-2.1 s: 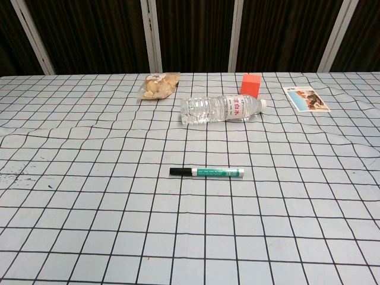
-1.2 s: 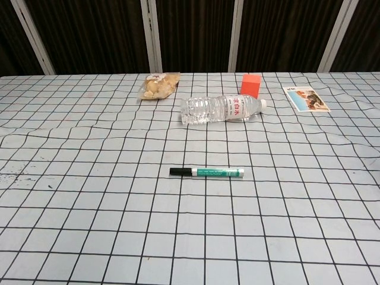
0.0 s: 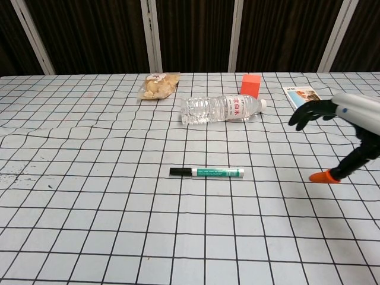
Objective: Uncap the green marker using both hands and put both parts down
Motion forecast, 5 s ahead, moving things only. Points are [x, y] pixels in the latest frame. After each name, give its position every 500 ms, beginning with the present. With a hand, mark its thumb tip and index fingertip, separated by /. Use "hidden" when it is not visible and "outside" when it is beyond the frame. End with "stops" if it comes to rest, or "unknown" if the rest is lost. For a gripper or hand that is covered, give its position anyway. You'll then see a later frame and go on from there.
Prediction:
green marker: [216, 172] [216, 172] [216, 172] [216, 172] [216, 172] [216, 172] [216, 172] [216, 173] [216, 176] [216, 173] [218, 156]
black marker cap: [180, 172] [180, 172] [180, 172] [180, 172] [180, 172] [180, 172] [181, 172] [181, 173] [181, 176] [181, 172] [186, 156]
right robot hand: [311, 178]/[298, 129] [250, 184]/[245, 145] [222, 175]/[223, 149] [213, 178]/[217, 158] [210, 179]/[216, 164] [210, 178]/[217, 166] [214, 177]/[221, 167] [219, 177]/[226, 167] [221, 179]/[230, 170] [220, 176]/[229, 167] [219, 158]/[232, 151]

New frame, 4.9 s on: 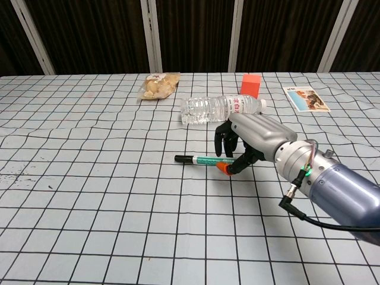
green marker: [216, 162] [224, 136] [257, 95] [286, 32] [261, 1] [205, 36] [185, 41] [155, 13] [145, 1] [128, 0] [134, 1]
black marker cap: [183, 159] [197, 141] [225, 100] [242, 39] [206, 4] [156, 45] [137, 57] [112, 22] [106, 9] [101, 3] [103, 5]
left robot hand: outside outside outside outside outside outside outside [55, 23]/[59, 0] [73, 15]/[77, 0] [94, 17]/[95, 0] [107, 23]/[106, 0]
right robot hand: [218, 164]/[230, 157] [224, 132]/[243, 129] [257, 91]/[281, 87] [296, 28]/[330, 18] outside [211, 20]/[242, 15] [185, 25]/[216, 17] outside outside outside outside

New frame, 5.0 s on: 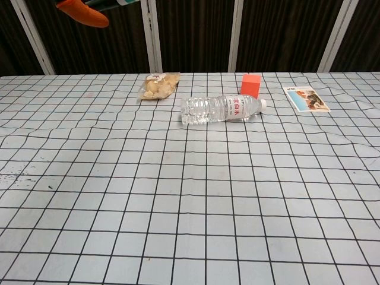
green marker: [134, 1] [135, 1] [135, 1] [140, 1] [136, 1] [134, 1] [134, 1] hidden [224, 5] [236, 48] [229, 109]
black marker cap: [103, 5] [105, 4] [105, 4] [106, 6] [105, 5] [105, 5] [99, 3] [87, 2] [57, 8] [49, 60] [69, 114]
left robot hand: [107, 23]/[106, 0] [110, 19]/[108, 0] [107, 15]/[107, 0] [104, 10]/[106, 0] [107, 13]/[106, 0] [109, 14]/[107, 0] [103, 12]/[102, 0] [90, 9]/[90, 0] [62, 18]/[63, 1] [51, 69]/[55, 53] [70, 121]/[74, 109]
right robot hand: outside outside outside outside outside outside outside outside [237, 0]/[265, 0] [245, 35]/[276, 33] [243, 99]/[271, 100]

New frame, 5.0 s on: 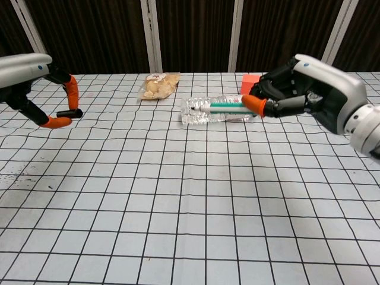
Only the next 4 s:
green marker: [229, 109] [218, 157] [211, 155] [205, 164] [204, 184] [205, 189] stops
black marker cap: [69, 114] [84, 140] [104, 155] stops
left robot hand: [70, 121]/[74, 109] [84, 145]/[88, 135] [100, 156]/[116, 130] [81, 128]/[100, 99] [61, 107]/[82, 73] [44, 119]/[65, 77] [12, 153]/[34, 100] outside outside
right robot hand: [243, 99]/[271, 100] [229, 151]/[258, 151] [221, 148]/[249, 148] [217, 156]/[239, 154] [228, 163]/[233, 149] [277, 154]/[270, 118] [369, 149]/[357, 103] outside outside

